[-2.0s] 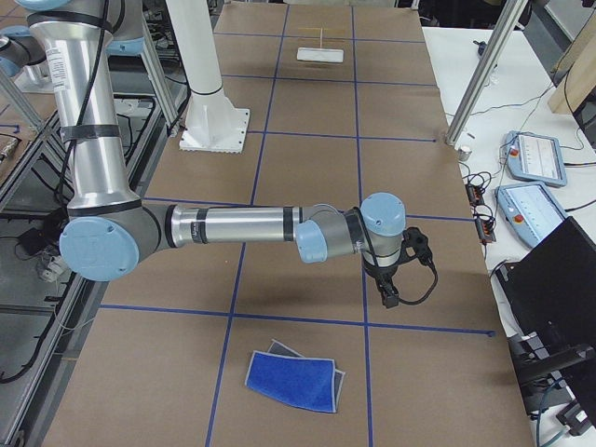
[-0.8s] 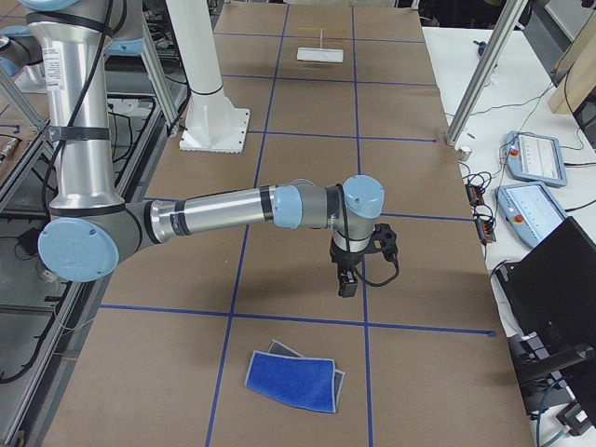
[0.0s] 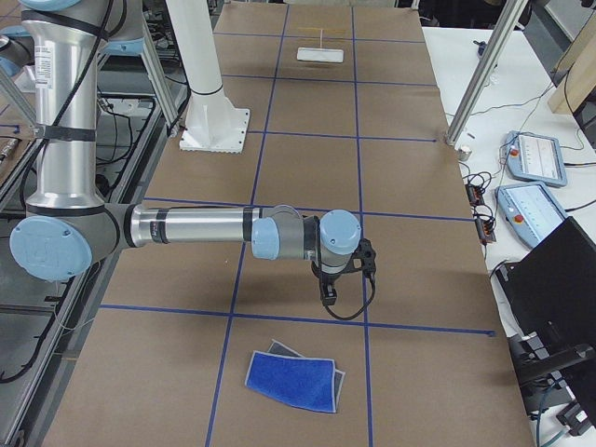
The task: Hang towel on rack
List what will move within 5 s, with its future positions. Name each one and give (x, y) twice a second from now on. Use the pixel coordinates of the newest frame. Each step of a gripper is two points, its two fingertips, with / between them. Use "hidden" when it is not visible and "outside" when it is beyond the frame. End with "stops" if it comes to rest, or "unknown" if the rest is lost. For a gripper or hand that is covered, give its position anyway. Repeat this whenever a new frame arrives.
robot's right gripper: (319, 265)/(323, 297) (319, 296)/(323, 329) (341, 347)/(344, 383) (338, 368)/(338, 405) (331, 379)/(330, 415) (328, 379)/(328, 413) (326, 380)/(326, 413) (325, 383)/(325, 413) (323, 389)/(323, 409) (324, 395)/(324, 402) (339, 393)/(339, 393)

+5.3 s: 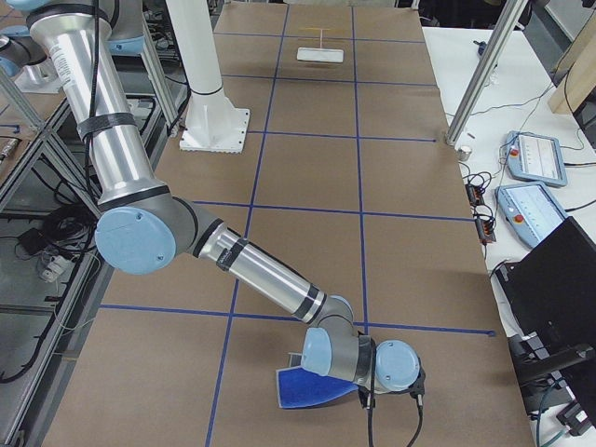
blue towel: (318, 384) (363, 354) (386, 263) (378, 202) (362, 154) (353, 130) (347, 122) (342, 114) (337, 110) (332, 106) (329, 103)
robot's left gripper: outside outside outside outside (357, 17)/(366, 15) (354, 28)/(368, 26) (348, 42)/(365, 38) (343, 54)/(365, 49) (338, 59)/(361, 56) (334, 67)/(357, 63) (332, 71)/(355, 66)
robot's right gripper: (364, 377)/(364, 377) (397, 320)/(397, 320) (408, 238)/(408, 239) (392, 159)/(392, 159) (371, 114)/(371, 115) (359, 100)/(359, 100) (353, 92)/(354, 92) (347, 86)/(347, 86) (340, 82)/(340, 82) (334, 77)/(334, 78) (331, 75)/(331, 76)

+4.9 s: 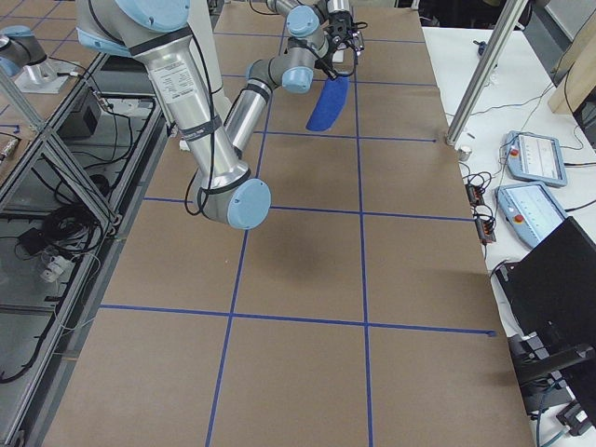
blue towel: (329, 103) (329, 102) (327, 100) (325, 99) (323, 98) (323, 98) (326, 95) (331, 92) (336, 88) (336, 71) (333, 56)
robot's left gripper: (333, 70)/(356, 65) (330, 71)/(353, 66) (328, 73)/(351, 68) (327, 73)/(350, 68) (326, 73)/(348, 68) (326, 75)/(344, 72) (332, 76)/(336, 75) (333, 73)/(333, 73) (338, 68)/(338, 68) (338, 55)/(339, 54) (335, 39)/(336, 39)
robot's right gripper: (331, 76)/(331, 76) (330, 75)/(330, 75) (327, 73)/(327, 73) (324, 71)/(325, 71) (324, 70)/(325, 70) (324, 70)/(324, 70) (324, 70)/(324, 71) (326, 71)/(326, 71) (324, 72)/(334, 85) (330, 94)/(341, 114) (337, 136)/(345, 158)

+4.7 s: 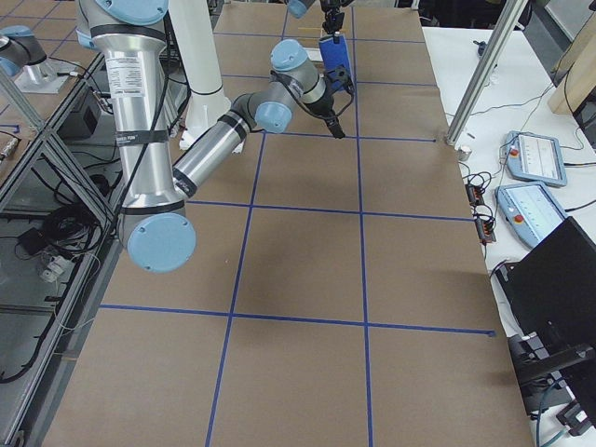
blue towel: (335, 61) (330, 51) (326, 41) (322, 34) (319, 32) (319, 32) (320, 33) (322, 36) (322, 40) stops
robot's left gripper: (336, 45)/(337, 45) (332, 35)/(332, 35) (327, 23)/(327, 23) (318, 18)/(318, 18) (318, 15)/(318, 15) (320, 12)/(320, 12) (322, 11)/(322, 11) stops
robot's right gripper: (333, 114)/(343, 135) (341, 160)/(350, 181) (343, 189)/(353, 212) (343, 192)/(354, 216) (344, 195)/(354, 218) (345, 195)/(355, 219) (346, 193)/(356, 217) (347, 192)/(357, 215) (347, 191)/(358, 214) stops

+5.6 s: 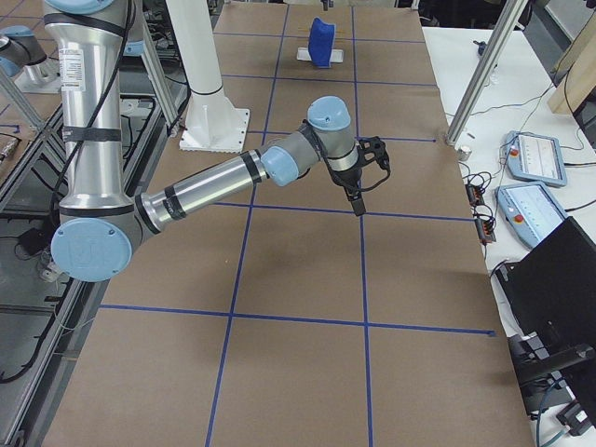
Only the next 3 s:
robot's left gripper: (329, 9)/(333, 7) (333, 6)/(338, 4) (340, 2)/(342, 3) outside/(340, 2) outside/(336, 3) outside outside
robot's right gripper: (352, 193)/(362, 218) (354, 203)/(365, 228) (356, 227)/(367, 253) (346, 269)/(360, 298) (338, 280)/(351, 310) stops

